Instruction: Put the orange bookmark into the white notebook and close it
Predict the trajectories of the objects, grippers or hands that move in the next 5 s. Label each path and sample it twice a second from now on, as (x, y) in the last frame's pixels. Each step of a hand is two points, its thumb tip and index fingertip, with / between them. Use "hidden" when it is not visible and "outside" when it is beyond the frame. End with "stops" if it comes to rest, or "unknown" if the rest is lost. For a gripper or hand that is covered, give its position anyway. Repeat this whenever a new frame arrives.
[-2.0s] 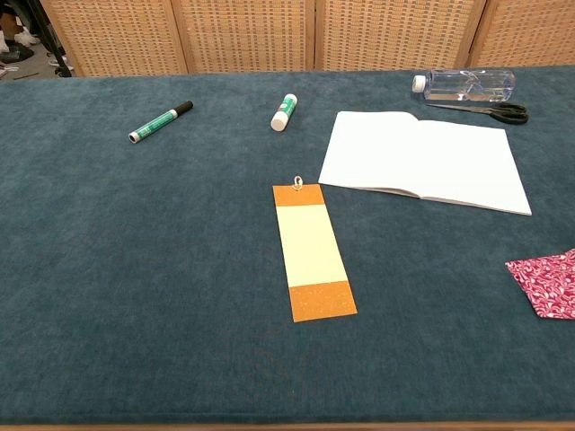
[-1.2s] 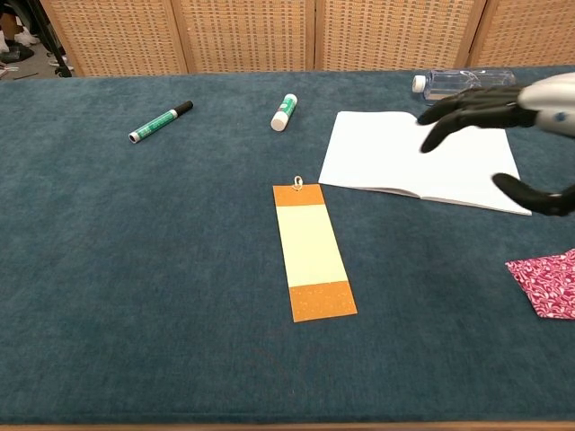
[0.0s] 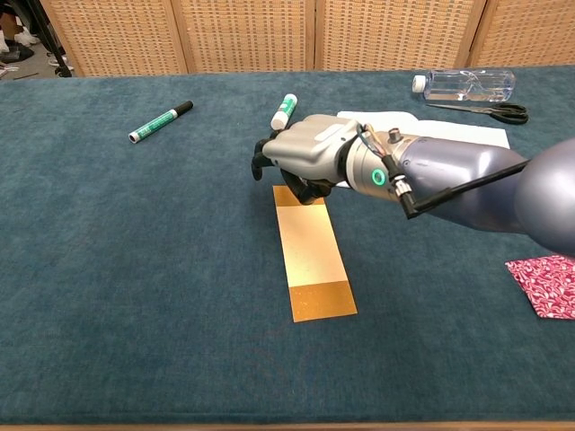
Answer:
orange bookmark with tassel: (312, 249) (313, 249) (317, 252) (341, 255) (371, 260) (399, 272) (412, 277) stops
silver and black robot hand: (283, 172)/(257, 178) (286, 180)/(262, 186) (302, 191)/(279, 196) (349, 194)/(322, 197) (405, 205)/(375, 204) (442, 212)/(411, 212) (460, 221)/(421, 219) (444, 238)/(385, 194) (457, 289)/(371, 229) (450, 299)/(372, 247) (451, 301)/(376, 251)

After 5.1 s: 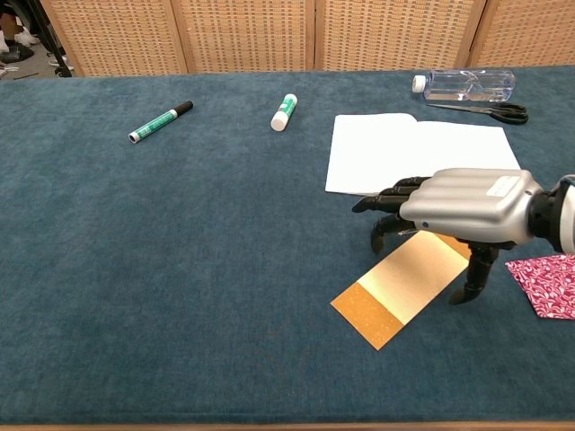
orange bookmark with tassel: (412, 277) (412, 277) (413, 277) (417, 278) (414, 238) (409, 113) (414, 50) (435, 118) (451, 142) (481, 141) (473, 148)
silver and black robot hand: (451, 302)/(376, 251) (454, 306)/(382, 256) (445, 304)/(380, 255) (444, 304)/(390, 261) (439, 264)/(388, 225) (431, 139)/(385, 105) (431, 69)/(390, 45) (455, 128)/(411, 115) (478, 147)/(429, 140) (508, 138)/(458, 134) (501, 144)/(449, 142)

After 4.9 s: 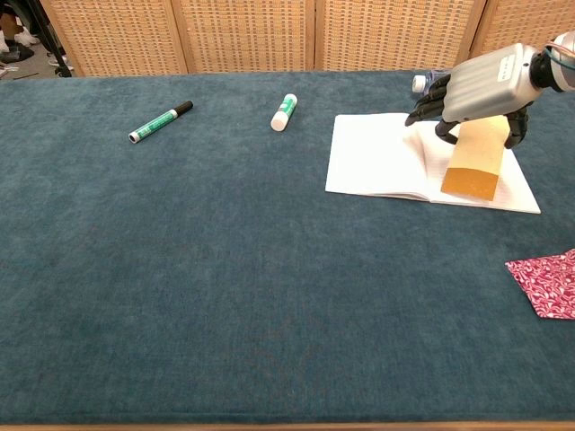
orange bookmark with tassel: (482, 147) (438, 152) (436, 151) (458, 156) (467, 163) (467, 163) (467, 163) (467, 163) (467, 163) (465, 163) (457, 162)
silver and black robot hand: (508, 145)/(456, 142) (473, 138)/(420, 141) (494, 128)/(420, 122) (535, 114)/(474, 113) (547, 101)/(493, 103) (527, 98)/(473, 106) (516, 113)/(464, 107) (508, 128)/(461, 121) (521, 134)/(481, 131) (509, 141)/(470, 139) (496, 146)/(458, 142)

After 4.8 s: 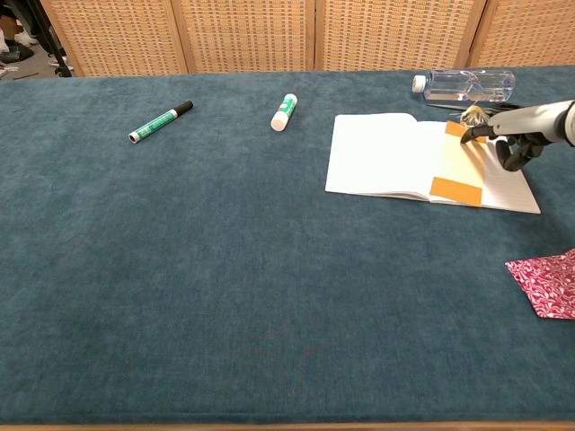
orange bookmark with tassel: (461, 163) (451, 162) (443, 161) (437, 160) (437, 160) (437, 160) (439, 160) (444, 161) (455, 163) (456, 163) (476, 164)
silver and black robot hand: (500, 145)/(463, 142) (488, 146)/(451, 141) (478, 146)/(440, 141) (473, 142)/(436, 139) (470, 133)/(427, 133) (477, 152)/(423, 153) (484, 179)/(425, 180) (491, 194)/(431, 196) (506, 196)/(446, 200) (507, 194)/(446, 200) (528, 194)/(464, 200)

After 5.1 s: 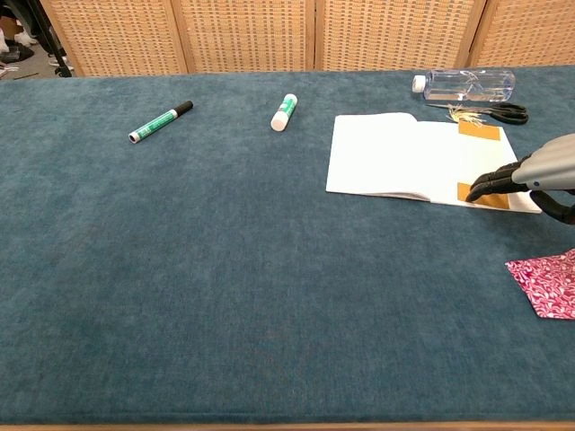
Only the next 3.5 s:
orange bookmark with tassel: (481, 164) (463, 163) (445, 161) stops
silver and black robot hand: (534, 194)/(468, 200) (515, 192)/(453, 202) (499, 192)/(441, 205) (497, 192)/(440, 207) (492, 185)/(437, 200) (487, 181)/(432, 195) (477, 144)/(414, 154) outside

